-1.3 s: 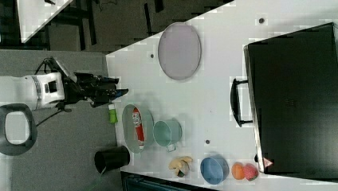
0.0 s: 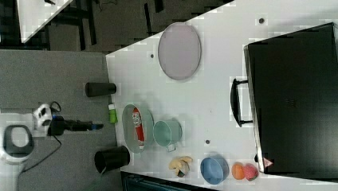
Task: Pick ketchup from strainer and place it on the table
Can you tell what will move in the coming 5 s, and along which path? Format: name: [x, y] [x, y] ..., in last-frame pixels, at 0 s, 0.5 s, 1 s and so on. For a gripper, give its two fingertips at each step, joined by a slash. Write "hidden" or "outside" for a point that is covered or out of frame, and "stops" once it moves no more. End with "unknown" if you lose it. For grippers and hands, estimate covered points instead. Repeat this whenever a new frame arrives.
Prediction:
red ketchup bottle: [138, 127] [138, 127] [138, 127] [138, 127] [137, 125] [126, 123] [103, 121] [130, 105] [157, 89] [181, 79] [194, 105]
black robot gripper: [103, 126]/[92, 123] [112, 129]/[102, 129] [129, 128]/[119, 129] [143, 127]/[134, 127] [142, 125]/[135, 126] [133, 125]/[126, 125] [113, 124]/[105, 125] [140, 110]/[132, 110] [167, 95]/[159, 95] [192, 86]/[183, 86] [204, 111]/[195, 110]

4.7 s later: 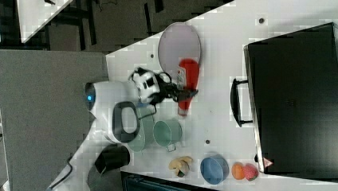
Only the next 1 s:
red ketchup bottle: [187, 84] [197, 107] [201, 104]
black robot gripper: [198, 92]/[189, 92] [204, 112]/[194, 109] [203, 107]/[188, 101]

